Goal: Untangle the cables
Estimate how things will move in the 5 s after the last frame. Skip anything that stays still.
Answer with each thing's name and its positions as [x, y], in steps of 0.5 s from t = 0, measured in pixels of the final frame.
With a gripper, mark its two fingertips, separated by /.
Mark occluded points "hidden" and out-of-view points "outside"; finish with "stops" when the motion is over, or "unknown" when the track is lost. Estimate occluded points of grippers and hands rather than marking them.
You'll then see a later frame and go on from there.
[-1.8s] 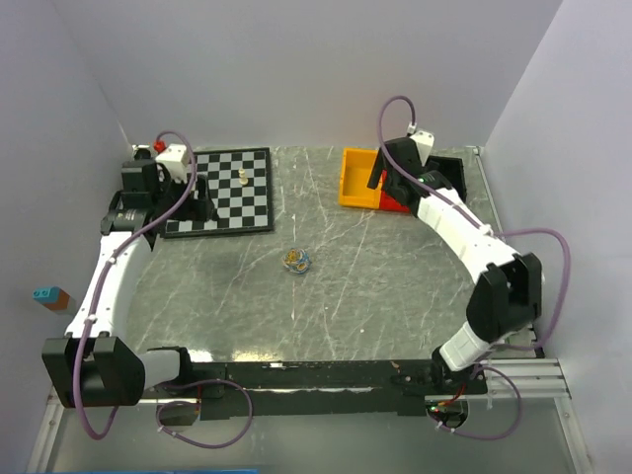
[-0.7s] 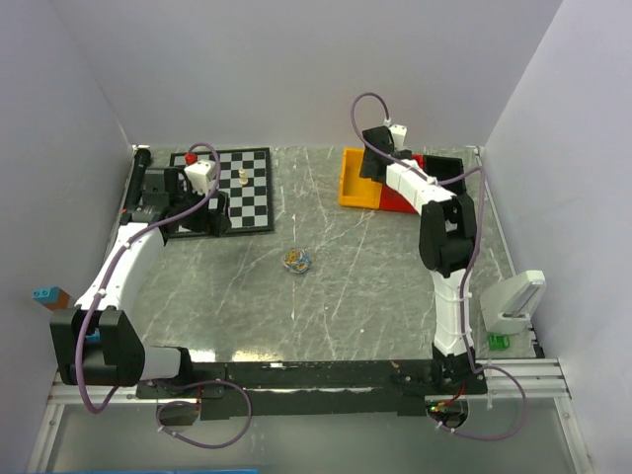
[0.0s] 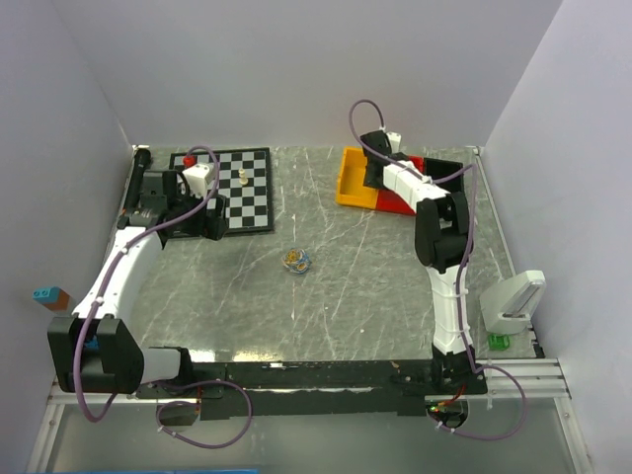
yellow, red and black bin set: [400, 184] [389, 192] [371, 216] [353, 241] [345, 252] [345, 252] [345, 252] [339, 251] [333, 250] stops
blue cable: [297, 261] [297, 261] [294, 276] [291, 291] [289, 297] stops
yellow cable: [295, 260] [295, 260] [292, 275] [288, 290] [286, 296] [288, 296] [290, 299] [289, 299] stops
white cable: [296, 261] [296, 261] [293, 276] [290, 291] [288, 297] stops
robot's left gripper: [198, 219]/[227, 228] [192, 223]/[223, 233] [188, 228]/[219, 238] [185, 229]/[217, 240] [185, 229]/[217, 241] [218, 221]/[246, 232] [262, 217]/[288, 228] [268, 224]/[280, 229] [254, 230]/[272, 237] [242, 217]/[269, 232] [234, 238]/[260, 256]
robot's right gripper: [374, 186]/[383, 187] [364, 194]/[372, 196] [336, 225]/[344, 225] [318, 248]/[326, 249] [311, 262]/[334, 263] [290, 300]/[310, 295] [323, 315]/[326, 314] [336, 297]/[350, 295] [349, 289]/[362, 289] [311, 301]/[330, 296] [291, 300]/[303, 297]

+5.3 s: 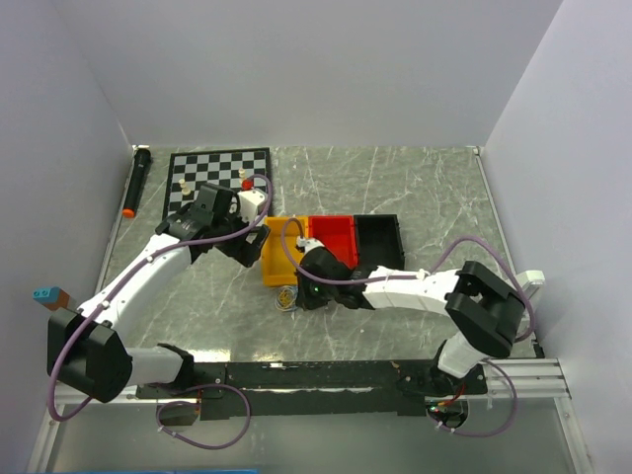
blue cable: [289, 297] [289, 297] [290, 298] [293, 300] [309, 312] [310, 319] stops
yellow cable: [285, 297] [285, 297] [286, 298] [291, 304] [309, 316] [308, 322] stops
white cable: [286, 298] [287, 298] [288, 299] [290, 303] [306, 314] [308, 320] stops
robot's left gripper: [233, 238]/[259, 257] [242, 232]/[268, 252] [226, 229]/[254, 244] [220, 231]/[248, 245] [261, 250]/[282, 271] [286, 286]/[299, 312] [301, 305]/[306, 317] [308, 311]/[310, 319] [309, 315]/[309, 315] stops
robot's right gripper: [297, 303]/[297, 303] [323, 315]/[328, 313] [280, 292]/[300, 285] [304, 298]/[304, 298] [325, 313]/[328, 312] [324, 312]/[334, 309] [324, 317]/[332, 315] [323, 314]/[323, 314] [328, 315]/[342, 315] [317, 314]/[329, 314] [320, 312]/[320, 312]

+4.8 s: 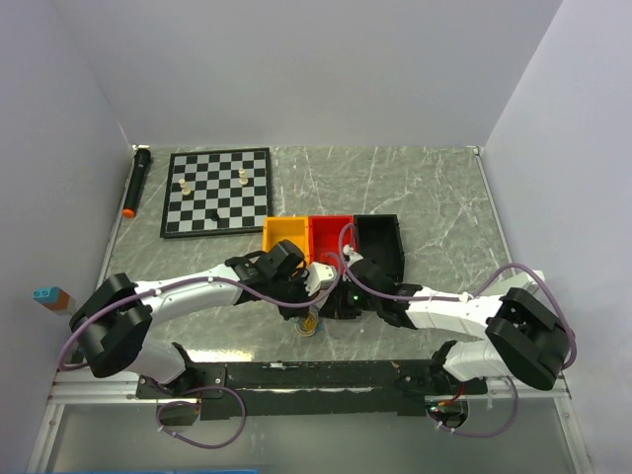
blue cable: [312, 319] [307, 313] [313, 308] [329, 304] [321, 310] [310, 317] [300, 323] stops
yellow cable: [308, 324] [298, 316] [287, 310] [273, 309] [264, 316] [256, 324] [249, 331] stops
white cable: [308, 322] [300, 315] [289, 310] [275, 309] [267, 314] [259, 320] [252, 326] stops
robot's left gripper: [307, 315]/[307, 315] [295, 307]/[295, 307] [269, 302]/[269, 302] [239, 304]/[239, 304] [237, 302]/[237, 303] [247, 298]/[249, 309] [243, 291]/[249, 306] [242, 298]/[246, 310] [238, 308]/[240, 315] [241, 299]/[241, 299] [240, 271]/[248, 292]
robot's right gripper: [320, 313]/[320, 313] [330, 309]/[330, 309] [360, 306]/[360, 306] [394, 296]/[394, 296] [387, 309]/[395, 312] [333, 306]/[347, 303] [290, 314]/[303, 307] [288, 316]/[301, 309] [290, 331]/[303, 322] [288, 334]/[298, 328] [295, 332]/[295, 332]

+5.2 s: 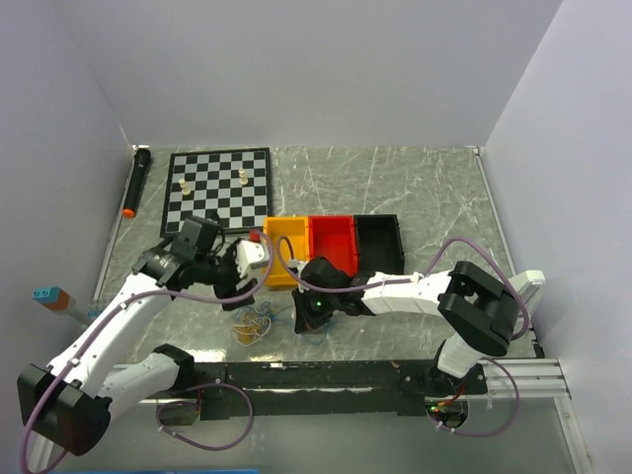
blue cable: [300, 323] [304, 324] [306, 324] [309, 311] [313, 315] [303, 318] [303, 318] [305, 320] [315, 328] [329, 336] [324, 335]
yellow cable: [249, 331] [248, 332] [243, 325] [240, 295] [239, 301] [238, 301] [237, 302] [239, 302] [257, 302] [284, 325] [274, 323]
white cable: [252, 324] [254, 328] [250, 321] [244, 294] [243, 299] [243, 299] [243, 300] [245, 300] [263, 299] [287, 319] [277, 315]
robot's left gripper: [248, 276]/[255, 302] [250, 302]/[252, 328] [244, 320]/[244, 320] [231, 283]/[231, 283] [229, 285]/[229, 285] [233, 288]/[233, 288] [231, 286]/[231, 286] [223, 283]/[223, 283] [220, 278]/[220, 278] [228, 249]/[240, 281] [253, 285]/[256, 312]
robot's right gripper: [296, 331]/[296, 331] [306, 333]/[306, 333] [311, 333]/[311, 333] [357, 314]/[357, 314] [370, 309]/[379, 309] [294, 310]/[306, 300] [263, 310]/[274, 300] [265, 303]/[267, 302] [289, 304]/[289, 304] [293, 316]/[293, 316] [273, 312]/[273, 312]

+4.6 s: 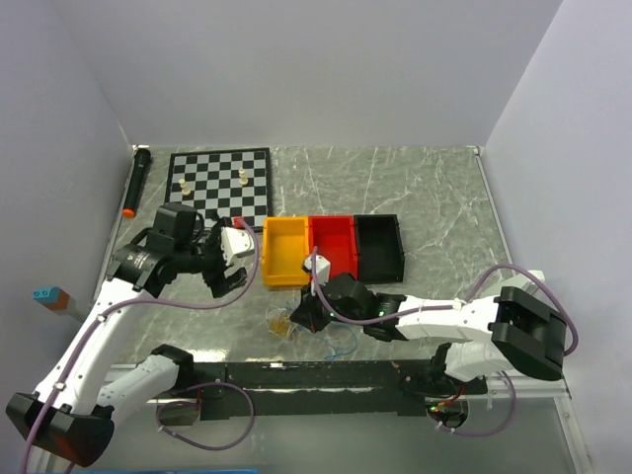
blue cable: [329, 336] [322, 335] [316, 334] [312, 334] [318, 337] [330, 336] [339, 338] [339, 338] [340, 338] [341, 338] [346, 332]
yellow cable: [280, 326] [272, 323] [263, 319] [258, 316] [262, 313] [274, 313] [282, 315] [286, 316] [286, 318] [284, 319] [282, 313]
white cable: [282, 319] [275, 314] [268, 310] [263, 306] [267, 305] [280, 308] [287, 313] [289, 315] [290, 316] [289, 317] [285, 311]
robot's left gripper: [238, 251]/[247, 283] [255, 285]/[258, 310] [260, 294]/[261, 312] [259, 299]/[259, 299] [253, 296]/[253, 296] [247, 281]/[250, 291] [253, 288]/[258, 314] [277, 300]/[280, 323] [289, 296]/[291, 311] [284, 305]/[286, 325] [284, 315]/[284, 315]
robot's right gripper: [291, 317]/[291, 317] [269, 311]/[269, 311] [262, 309]/[262, 309] [270, 310]/[270, 310] [282, 309]/[282, 309] [308, 307]/[308, 307] [319, 325]/[319, 325] [322, 323]/[322, 323] stops

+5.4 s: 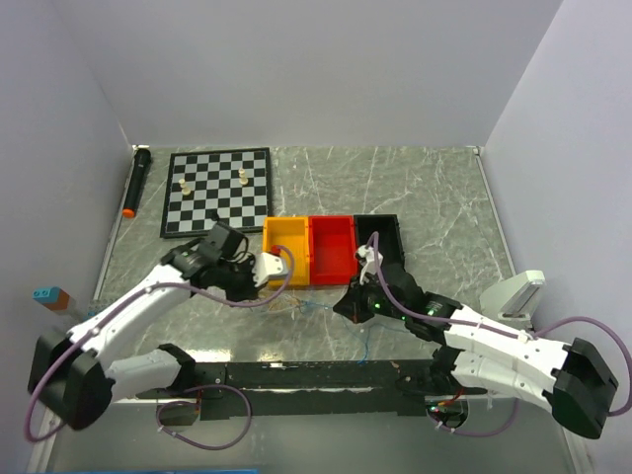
blue cable: [357, 323] [374, 327] [380, 293] [366, 243] [369, 190] [381, 189] [376, 211] [378, 246] [376, 253] stops
yellow cable: [278, 302] [227, 315] [229, 309] [235, 307] [235, 307] [235, 307] [234, 308] [234, 309] [238, 309] [244, 308] [248, 308]
white cable: [278, 301] [232, 315] [231, 310] [240, 307] [240, 307] [240, 307] [239, 308] [239, 309] [242, 309] [248, 308] [252, 307]
robot's left gripper: [257, 297]/[257, 297] [214, 310]/[214, 310] [221, 293]/[221, 293] [227, 299]/[227, 299] [228, 298]/[228, 298] [228, 299]/[228, 299] [226, 300]/[226, 300] [228, 301]/[228, 301] [229, 302]/[229, 302] [234, 300]/[234, 300] [241, 301]/[241, 301]
robot's right gripper: [335, 308]/[335, 308] [364, 301]/[364, 301] [373, 283]/[373, 283] [370, 213]/[370, 213] [374, 147]/[374, 147] [392, 136]/[392, 136] [383, 158]/[383, 158] [388, 206]/[388, 206] [377, 221]/[384, 222] [374, 208]/[395, 212] [314, 257]/[334, 246]

